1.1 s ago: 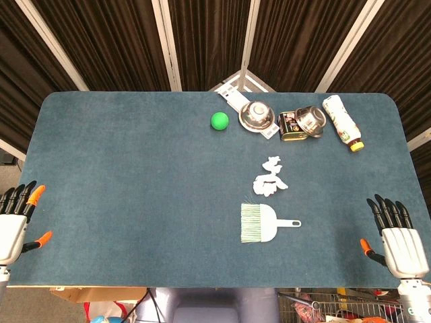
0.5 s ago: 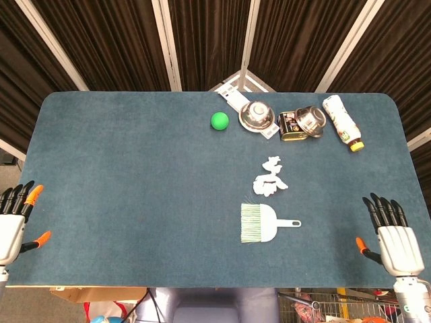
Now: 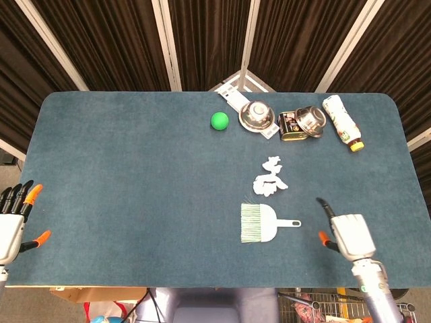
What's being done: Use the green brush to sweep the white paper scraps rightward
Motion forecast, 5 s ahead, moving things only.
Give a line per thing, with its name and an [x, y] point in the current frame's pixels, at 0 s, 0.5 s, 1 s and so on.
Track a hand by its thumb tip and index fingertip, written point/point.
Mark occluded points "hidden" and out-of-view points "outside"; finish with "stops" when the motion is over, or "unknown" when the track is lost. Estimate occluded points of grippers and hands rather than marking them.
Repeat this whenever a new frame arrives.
green hand brush: [266, 223] [266, 223] [266, 223] [266, 223] [267, 223] [270, 221] [277, 207] [263, 199] [271, 190] [318, 155] [300, 156]
white paper scraps: [270, 178] [270, 178] [270, 178] [270, 178] [270, 178] [270, 178] [270, 178] [270, 178] [270, 178] [277, 173] [284, 174]
right robot hand: [321, 233]/[318, 199] [293, 230]/[288, 207] [286, 229]/[282, 208] [285, 230]/[284, 210] [285, 230]/[286, 212] [289, 226]/[291, 209] [297, 210]/[296, 192] [284, 201]/[281, 182] [288, 190]/[284, 174] [331, 155]/[328, 139] [315, 156]/[312, 141]

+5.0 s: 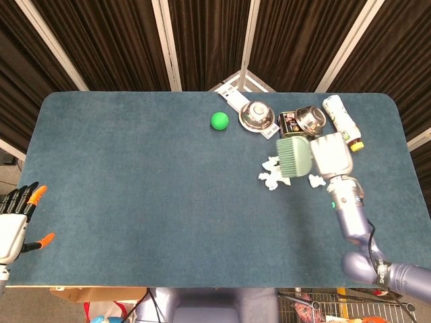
green hand brush: [300, 156] [273, 170] [307, 158] [331, 151] [299, 164] [291, 168] [318, 159] [329, 163] [294, 191] [270, 207] [275, 204]
white paper scraps: [284, 174] [284, 174] [291, 171] [292, 170] [292, 170] [295, 169] [302, 166] [307, 164] stops
right robot hand: [315, 156]/[312, 141] [286, 168]/[281, 152] [319, 157]/[314, 141] [344, 151]/[341, 134] [310, 162]/[305, 146] [300, 164]/[294, 149] [327, 156]/[322, 141] [342, 162]/[337, 146] [315, 190]/[310, 173] [289, 204]/[285, 185] [305, 200]/[297, 170]

